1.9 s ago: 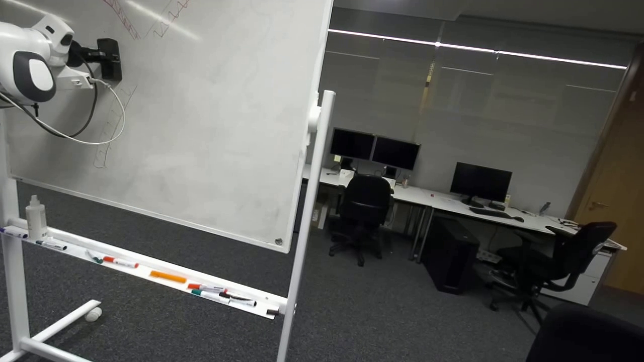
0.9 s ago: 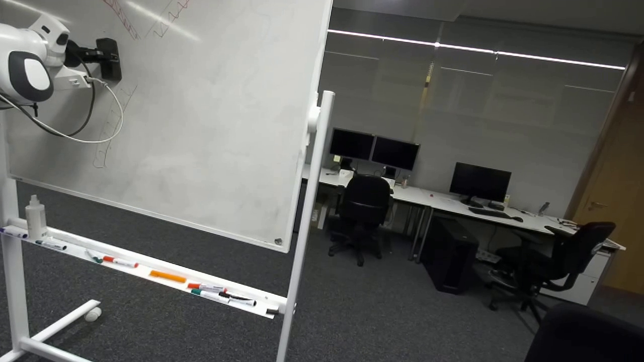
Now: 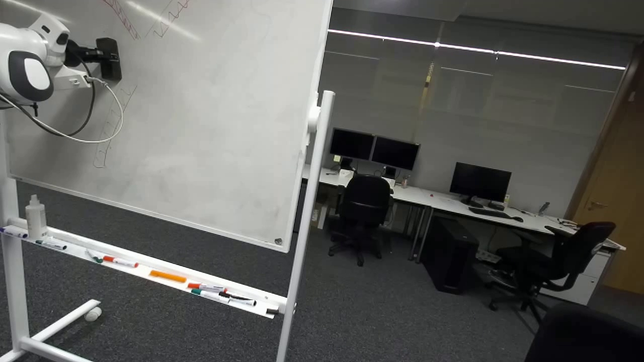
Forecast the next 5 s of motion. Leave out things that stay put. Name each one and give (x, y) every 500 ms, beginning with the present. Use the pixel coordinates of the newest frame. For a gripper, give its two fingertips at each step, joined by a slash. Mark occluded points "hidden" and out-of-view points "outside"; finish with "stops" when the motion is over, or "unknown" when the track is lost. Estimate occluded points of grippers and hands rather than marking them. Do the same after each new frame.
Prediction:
black whiteboard eraser: (109, 59) (105, 59) (94, 62) (88, 54) (80, 46) (64, 47) (55, 53) (56, 52) (72, 45) (93, 44) (117, 45)
black robot gripper: (111, 56)/(102, 55) (107, 57)/(98, 55) (96, 60)/(87, 58) (91, 51)/(81, 51) (82, 44)/(73, 44) (66, 45)/(57, 46) (57, 50)/(48, 51) (58, 49)/(49, 50) (74, 42)/(65, 43) (95, 41)/(86, 41) (119, 42)/(110, 41)

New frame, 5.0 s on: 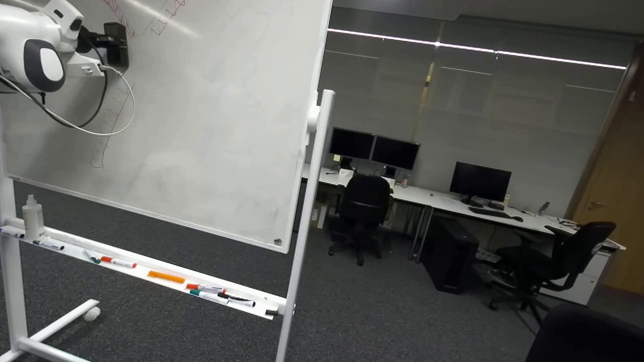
black whiteboard eraser: (117, 45) (121, 37) (133, 26) (134, 26) (129, 31) (123, 25) (121, 26) (119, 26) (124, 29) (145, 37) (125, 24)
black robot gripper: (119, 42)/(110, 41) (123, 36)/(114, 34) (135, 26)/(126, 24) (138, 26)/(128, 24) (132, 30)/(123, 28) (126, 22)/(117, 21) (123, 23)/(114, 21) (121, 23)/(112, 22) (126, 26)/(117, 25) (147, 34)/(138, 33) (127, 21)/(118, 21)

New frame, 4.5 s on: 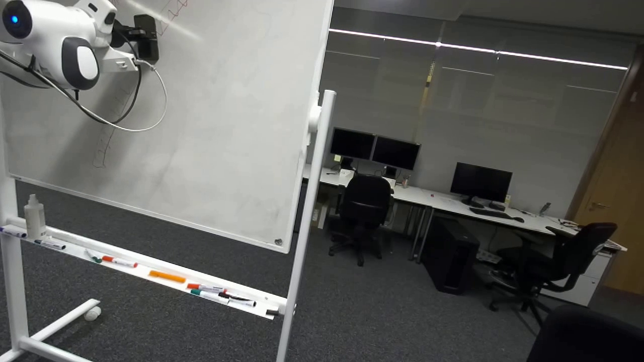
black whiteboard eraser: (146, 38) (126, 25) (106, 12) (97, 5) (95, 1) (98, 0) (96, 0) (94, 0) (83, 5) (82, 6) (106, 3)
black robot gripper: (148, 35)/(139, 34) (128, 22)/(119, 22) (108, 9)/(99, 10) (99, 3)/(90, 3) (96, 0)/(87, 0) (98, 0)/(89, 0) (96, 0)/(88, 0) (94, 0)/(86, 0) (84, 2)/(76, 5) (84, 2)/(76, 6) (108, 0)/(100, 3)

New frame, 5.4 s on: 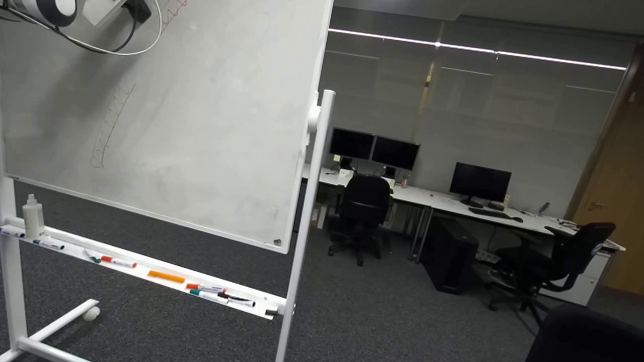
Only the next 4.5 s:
black whiteboard eraser: (133, 3) (136, 4) (140, 17) (146, 29) (154, 30) (154, 30) (154, 30) (158, 18) (167, 6) (180, 1)
black robot gripper: (135, 0)/(127, 3) (138, 0)/(130, 3) (142, 12)/(133, 15) (147, 24)/(138, 27) (155, 25)/(146, 28) (155, 25)/(146, 28) (155, 25)/(146, 28) (159, 13)/(150, 16) (167, 2)/(158, 4) (180, 0)/(171, 0)

